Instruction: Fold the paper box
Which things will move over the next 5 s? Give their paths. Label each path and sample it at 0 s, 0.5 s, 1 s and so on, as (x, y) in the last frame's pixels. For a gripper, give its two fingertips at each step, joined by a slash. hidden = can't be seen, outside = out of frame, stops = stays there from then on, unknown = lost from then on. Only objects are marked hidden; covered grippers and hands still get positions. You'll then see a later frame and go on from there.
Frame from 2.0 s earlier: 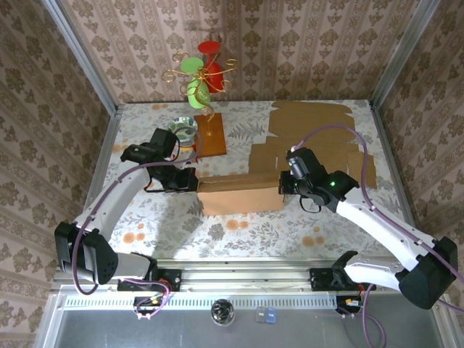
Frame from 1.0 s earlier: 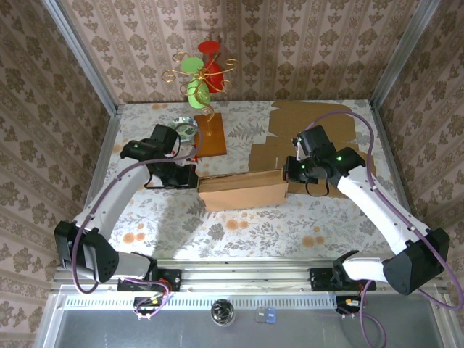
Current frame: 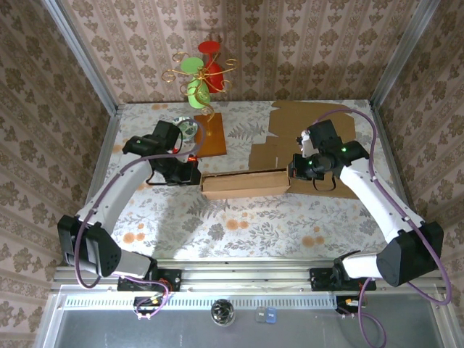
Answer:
robot's left gripper: (199, 183)/(199, 183) (200, 181)/(201, 181) (200, 179)/(200, 179) (202, 179)/(202, 179) (204, 179)/(204, 179) (205, 180)/(205, 180) (204, 179)/(204, 179) (204, 179)/(204, 179) (204, 179)/(204, 179) (201, 179)/(206, 179) (199, 176)/(206, 174)
robot's right gripper: (290, 173)/(291, 173) (290, 169)/(290, 169) (287, 166)/(287, 166) (291, 165)/(291, 165) (293, 167)/(293, 167) (295, 171)/(295, 171) (297, 170)/(309, 182) (296, 154)/(296, 175) (291, 159)/(292, 175) (290, 165)/(292, 176) (291, 168)/(292, 177)

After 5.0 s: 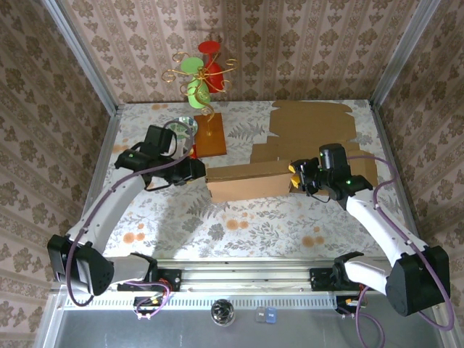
folded brown cardboard box: (250, 181) (250, 181) (250, 181) (250, 181) (248, 182) (245, 184) (241, 186) (209, 188) (176, 190) (161, 192) (161, 192)
robot's left gripper: (199, 176)/(206, 174) (202, 177)/(209, 173) (203, 183)/(209, 180) (205, 182)/(209, 180) (204, 181)/(208, 181) (206, 186)/(210, 186) (190, 193)/(198, 192) (168, 178)/(177, 174) (169, 174)/(176, 172) (175, 173)/(181, 171) (209, 160)/(219, 163)
robot's right gripper: (290, 168)/(292, 177) (290, 169)/(292, 178) (290, 170)/(293, 179) (292, 169)/(298, 186) (297, 158)/(298, 182) (285, 160)/(286, 181) (269, 174)/(272, 189) (248, 176)/(252, 189) (205, 183)/(210, 193) (195, 194)/(205, 209) (243, 175)/(255, 190)

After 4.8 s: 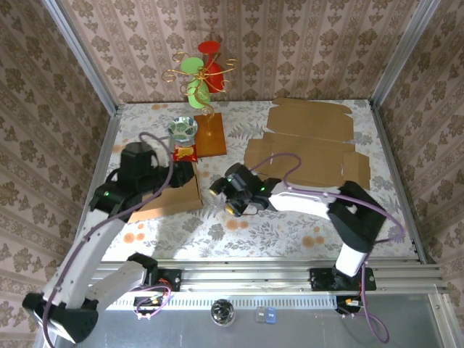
flat cardboard box blank: (307, 148) (307, 148) (308, 148) (309, 148) (310, 148) (309, 146) (309, 145) (309, 145) (308, 144) (306, 141) (305, 135)
robot's left gripper: (190, 168)/(194, 167) (224, 153)/(231, 152) (249, 172)/(253, 168) (251, 173)/(254, 166) (255, 170)/(257, 164) (255, 165)/(255, 164) (254, 158)/(254, 157) (255, 156)/(255, 156) (255, 156)/(255, 156) (254, 155)/(254, 155) (254, 160)/(255, 152)
robot's right gripper: (214, 191)/(227, 206) (289, 167)/(299, 183) (312, 170)/(320, 186) (313, 172)/(321, 189) (312, 174)/(320, 190) (311, 178)/(319, 195) (305, 188)/(308, 207) (305, 175)/(305, 194) (308, 170)/(307, 184) (309, 168)/(309, 172) (311, 160)/(311, 161)

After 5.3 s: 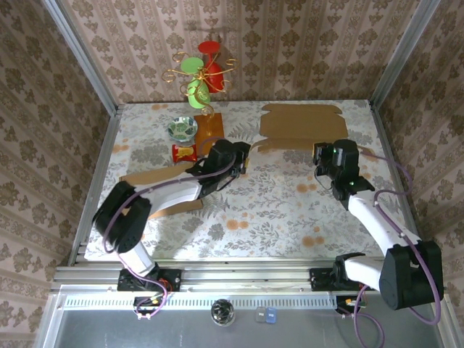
flat cardboard box blank: (305, 133) (315, 130) (320, 133) (304, 164) (297, 171) (296, 173) (296, 174) (297, 178) (298, 180) (296, 176) (295, 173)
robot's left gripper: (247, 158)/(249, 148) (224, 151)/(231, 143) (207, 132)/(216, 128) (203, 142)/(212, 139) (201, 161)/(209, 158) (206, 168)/(214, 166) (227, 180)/(236, 178) (240, 192)/(250, 187) (241, 183)/(250, 180) (222, 176)/(229, 171) (234, 164)/(240, 159)
robot's right gripper: (315, 145)/(315, 146) (328, 120)/(328, 121) (349, 95)/(349, 96) (305, 115)/(305, 116) (293, 131)/(293, 132) (289, 136)/(289, 137) (289, 134)/(289, 135) (299, 132)/(299, 133) (304, 140)/(304, 141) (318, 132)/(317, 133) (322, 131)/(321, 132)

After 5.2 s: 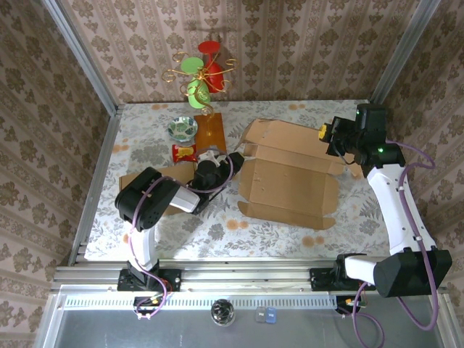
flat cardboard box blank: (294, 172) (294, 172) (295, 173) (298, 176) (301, 181) (301, 184) (301, 184) (303, 181) (304, 178) (303, 178) (300, 179)
robot's left gripper: (237, 160)/(243, 154) (243, 158)/(249, 152) (246, 161)/(255, 157) (232, 179)/(245, 176) (213, 185)/(225, 183) (213, 180)/(223, 179) (225, 170)/(235, 172) (234, 168)/(245, 174) (242, 168)/(251, 174) stops
robot's right gripper: (321, 130)/(321, 131) (320, 129)/(320, 130) (318, 130)/(318, 131) (313, 129)/(313, 130) (304, 134)/(304, 135) (295, 136)/(295, 137) (293, 136)/(293, 136) (291, 134)/(292, 135) (291, 132)/(291, 133) (290, 135)/(290, 136) (289, 138)/(289, 139)

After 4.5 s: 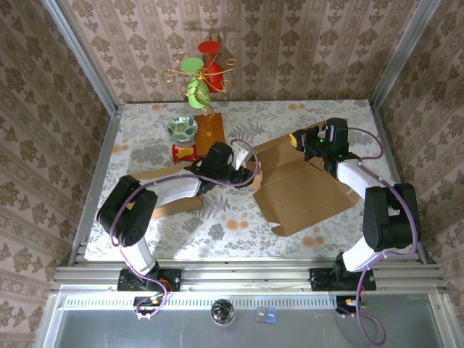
flat cardboard box blank: (303, 178) (300, 179) (298, 181) (295, 182) (294, 183) (293, 183) (292, 184) (292, 184) (287, 186) (286, 177) (290, 148)
robot's left gripper: (245, 169)/(253, 175) (246, 168)/(255, 173) (244, 167)/(254, 172) (245, 165)/(255, 169) (244, 164)/(254, 167) (244, 164)/(252, 166) (245, 163)/(248, 163) (245, 162)/(246, 162) (243, 161)/(244, 161) (238, 155)/(239, 155) (231, 143)/(232, 143)
robot's right gripper: (290, 135)/(290, 136) (289, 138)/(289, 139) (288, 140)/(288, 140) (286, 141)/(286, 141) (285, 141)/(285, 141) (285, 141)/(284, 142) (285, 141)/(285, 141) (285, 141)/(285, 141) (285, 139)/(286, 150) (328, 123)/(330, 138) (352, 104)/(357, 115)

